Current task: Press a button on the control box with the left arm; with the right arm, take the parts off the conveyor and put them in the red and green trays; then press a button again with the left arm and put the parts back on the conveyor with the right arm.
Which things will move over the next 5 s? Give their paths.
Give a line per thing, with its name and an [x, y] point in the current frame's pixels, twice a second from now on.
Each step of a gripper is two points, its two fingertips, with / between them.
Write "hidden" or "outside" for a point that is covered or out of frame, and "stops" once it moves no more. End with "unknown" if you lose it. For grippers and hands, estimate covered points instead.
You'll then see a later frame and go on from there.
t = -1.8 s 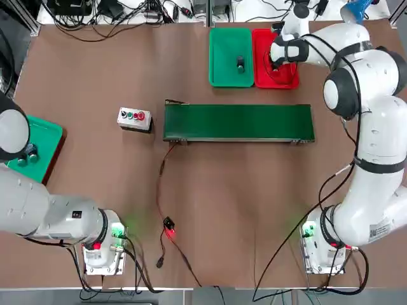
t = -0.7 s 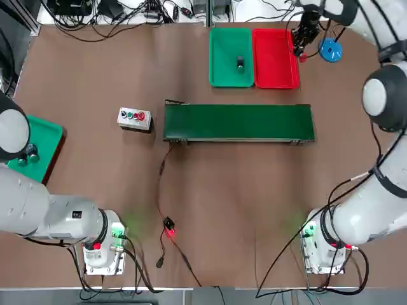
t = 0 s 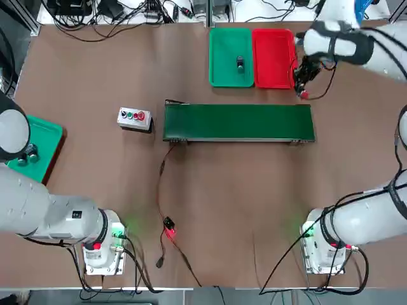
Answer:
red push-button part: [302, 90] [296, 99] [292, 106] [291, 111] stops
right gripper: [298, 91]/[305, 88] [293, 99]/[300, 97] [288, 106]/[295, 105] [287, 111]/[295, 109] [285, 109]/[295, 107] [275, 98]/[288, 96] [257, 80]/[269, 78] [239, 61]/[250, 60] [235, 59]/[247, 58] [235, 61]/[247, 60] [236, 63]/[246, 62]

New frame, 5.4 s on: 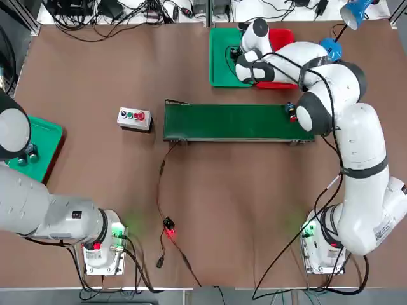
green push-button part: hidden hidden hidden hidden [242, 70] [225, 97] [218, 109] [218, 113] stops
right gripper: [237, 64]/[245, 63] [237, 64]/[244, 63] [237, 62]/[244, 61] [237, 57]/[245, 56] [238, 69]/[245, 68] [221, 96]/[229, 95] [214, 108]/[221, 107] [214, 112]/[222, 111] [213, 106]/[223, 105] [223, 81]/[234, 80] [255, 43]/[265, 43]

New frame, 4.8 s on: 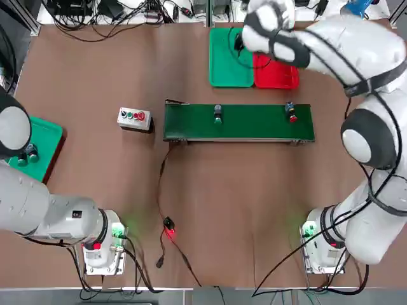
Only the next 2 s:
right gripper: [238, 54]/[249, 54] [285, 29]/[295, 29] [315, 16]/[324, 15] outside outside

